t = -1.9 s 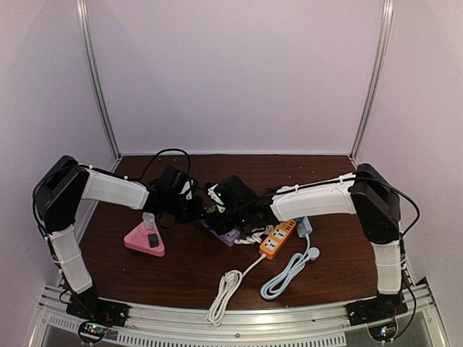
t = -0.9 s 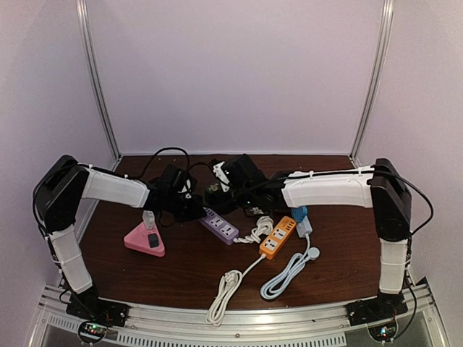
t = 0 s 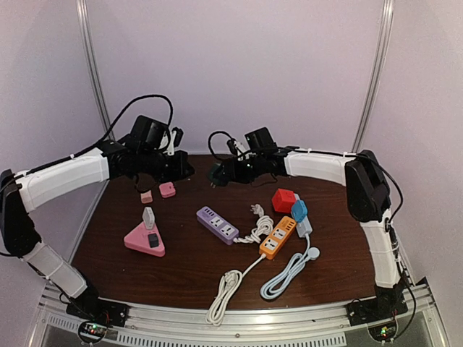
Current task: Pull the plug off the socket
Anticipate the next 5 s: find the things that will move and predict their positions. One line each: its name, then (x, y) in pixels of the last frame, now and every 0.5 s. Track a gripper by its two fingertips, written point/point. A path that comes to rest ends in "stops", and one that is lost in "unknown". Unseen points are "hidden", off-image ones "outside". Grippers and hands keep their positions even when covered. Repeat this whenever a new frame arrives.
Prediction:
dark green cube adapter: (218, 174) (217, 192) (222, 191) (224, 190) (226, 190) (226, 190) (226, 190) (226, 190) hidden hidden hidden
pink triangular power strip: (145, 240) (145, 240) (145, 240) (145, 240) (145, 240) (145, 240) (147, 241) (149, 242) (159, 247) (169, 252) (169, 252)
white square plug adapter: (148, 218) (148, 218) (148, 218) (148, 218) (148, 218) (148, 218) (149, 219) (149, 220) (161, 224) (174, 229) (174, 229)
small dark grey plug: (153, 240) (153, 240) (153, 240) (153, 240) (153, 240) (154, 240) (156, 240) (159, 241) (169, 247) (179, 254) (179, 254)
robot's left gripper: (193, 172)/(194, 172) (185, 177)/(185, 177) (187, 180)/(187, 180) (188, 181)/(188, 181) (188, 181)/(188, 181) (168, 192)/(169, 192) (124, 217)/(129, 215) (132, 231)/(136, 228) (149, 231)/(152, 230) (163, 230)/(166, 229) (162, 227)/(164, 227)
robot's right gripper: (216, 176)/(227, 178) (212, 192)/(222, 197) (216, 189)/(228, 196) (219, 186)/(234, 191) (226, 184)/(244, 187) (232, 174)/(251, 175) (211, 187)/(231, 187) (205, 191)/(225, 190) (201, 192)/(221, 192) (195, 201)/(215, 199) (177, 207)/(197, 204)

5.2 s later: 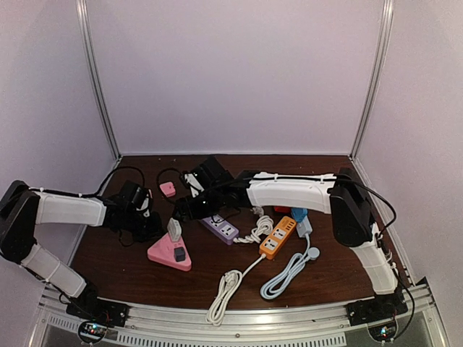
pink triangular power strip: (169, 252) (171, 254) (172, 254) (184, 245) (190, 238) (191, 238) stops
white square plug adapter: (174, 229) (176, 231) (177, 231) (184, 223) (193, 215) (194, 215) (196, 216) stops
small dark grey plug: (179, 254) (182, 255) (183, 255) (195, 245) (200, 239) (202, 239) stops
robot's left gripper: (163, 234)/(165, 234) (163, 235)/(165, 234) (157, 227)/(159, 226) (162, 228)/(163, 228) (181, 227)/(182, 226) (186, 227)/(187, 227) stops
robot's right gripper: (175, 216)/(193, 212) (175, 229)/(189, 226) (177, 230)/(184, 229) (182, 221)/(185, 221) (193, 213)/(197, 213) (195, 213)/(199, 213) (196, 214)/(200, 214) (197, 214)/(200, 215) stops

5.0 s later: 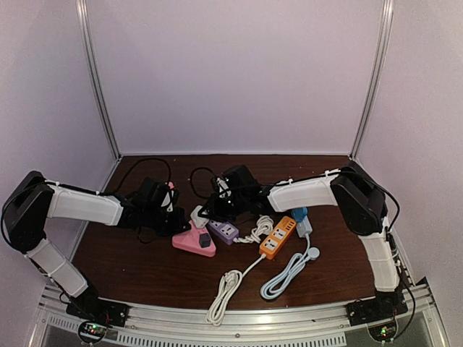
white square plug adapter: (200, 216) (200, 208) (199, 186) (232, 163) (244, 166) (258, 177) (264, 179) (264, 179) hidden hidden (264, 179)
robot's left gripper: (188, 228)/(189, 228) (188, 228)/(189, 228) (188, 227)/(189, 227) (188, 216)/(189, 216) (185, 206)/(186, 206) (183, 202)/(184, 202) (183, 204)/(183, 204) (181, 215)/(181, 215) (181, 215)/(181, 215) (180, 221)/(180, 221) (180, 224)/(180, 224)
robot's right gripper: (200, 213)/(203, 214) (200, 212)/(203, 213) (201, 182)/(204, 184) (238, 161)/(241, 163) (242, 165)/(244, 166) (261, 172)/(263, 174) (266, 175)/(276, 180) (267, 157)/(282, 160) (240, 183)/(257, 183) (216, 210)/(234, 207) (207, 229)/(224, 224)

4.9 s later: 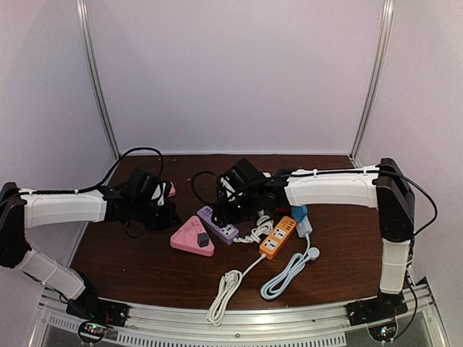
pink triangular power strip: (192, 237) (193, 237) (193, 237) (193, 236) (192, 236) (192, 236) (194, 235) (195, 235) (195, 235) (199, 235) (208, 227)
small dark grey plug: (203, 239) (203, 239) (204, 238) (204, 238) (203, 237) (203, 237) (205, 236) (205, 236) (205, 236) (210, 234) (219, 223)
robot's left gripper: (180, 222)/(181, 222) (184, 221)/(184, 221) (190, 226)/(190, 226) (191, 233)/(191, 233) (195, 234)/(195, 234) (195, 234)/(195, 234) (196, 234)/(196, 234) (196, 233)/(196, 233) (196, 233)/(196, 233) (196, 232)/(196, 232) (188, 241)/(188, 241)
robot's right gripper: (212, 222)/(230, 218) (200, 243)/(216, 238) (200, 237)/(211, 234) (200, 238)/(208, 236) (200, 238)/(207, 236) (200, 237)/(208, 235) (201, 236)/(209, 234) (202, 235)/(210, 233) (202, 235)/(210, 233) (204, 234)/(212, 232) (218, 219)/(226, 217)

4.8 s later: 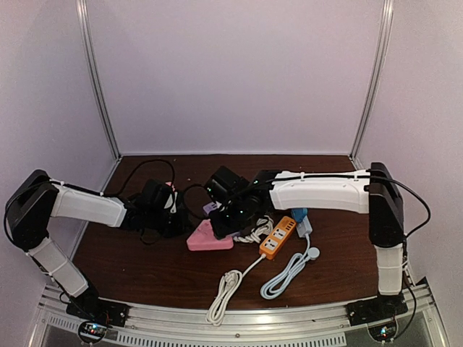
pink triangular power strip: (209, 236) (207, 206) (195, 221) (186, 231) (182, 233) stops
small dark grey plug: (219, 231) (220, 205) (207, 220) (196, 231) (192, 232) (192, 231) (205, 216) (250, 188) (297, 171) (307, 178) (306, 184)
robot's left gripper: (193, 230)/(193, 230) (187, 242)/(187, 242) (165, 216)/(166, 216) (183, 220)/(183, 220) (186, 232)/(186, 232) (184, 231)/(184, 231) (184, 230)/(184, 230) (182, 219)/(182, 219) (194, 202)/(195, 202) (200, 202)/(200, 202) (203, 200)/(203, 200)
robot's right gripper: (216, 229)/(224, 227) (216, 203)/(224, 202) (209, 220)/(217, 219) (192, 230)/(199, 228) (189, 232)/(196, 230) (189, 230)/(197, 228) (192, 218)/(200, 216) (245, 184)/(252, 184) (297, 168)/(303, 171) (308, 174)/(313, 178) (306, 179)/(311, 183)

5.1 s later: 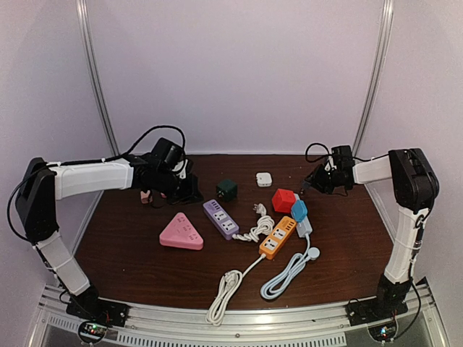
light blue power strip: (300, 215) (300, 215) (300, 215) (300, 215) (298, 215) (297, 216) (294, 212) (277, 212) (259, 218) stops
red cube adapter: (284, 200) (284, 200) (284, 200) (284, 200) (281, 202) (280, 204) (274, 199) (257, 198) (238, 210) stops
blue square plug adapter: (299, 211) (299, 211) (299, 211) (299, 211) (296, 211) (295, 212) (291, 208) (275, 207) (255, 217) (247, 225) (247, 225)
robot's left gripper: (202, 199)/(202, 199) (199, 198)/(200, 198) (201, 200)/(201, 200) (210, 204)/(210, 204) (231, 217)/(232, 217) (246, 218)/(246, 218) (253, 221)/(253, 221) (246, 215)/(247, 214) (234, 215)/(236, 214) (231, 217)/(235, 216) (231, 217)/(235, 216)
robot's right gripper: (306, 179)/(311, 183) (307, 182)/(314, 188) (308, 173)/(319, 179) (298, 197)/(310, 200) (292, 207)/(298, 208) (291, 209)/(295, 209) (291, 203)/(294, 203) (274, 202)/(278, 203) (253, 213)/(257, 213) (244, 212)/(252, 213) (253, 212)/(266, 211)

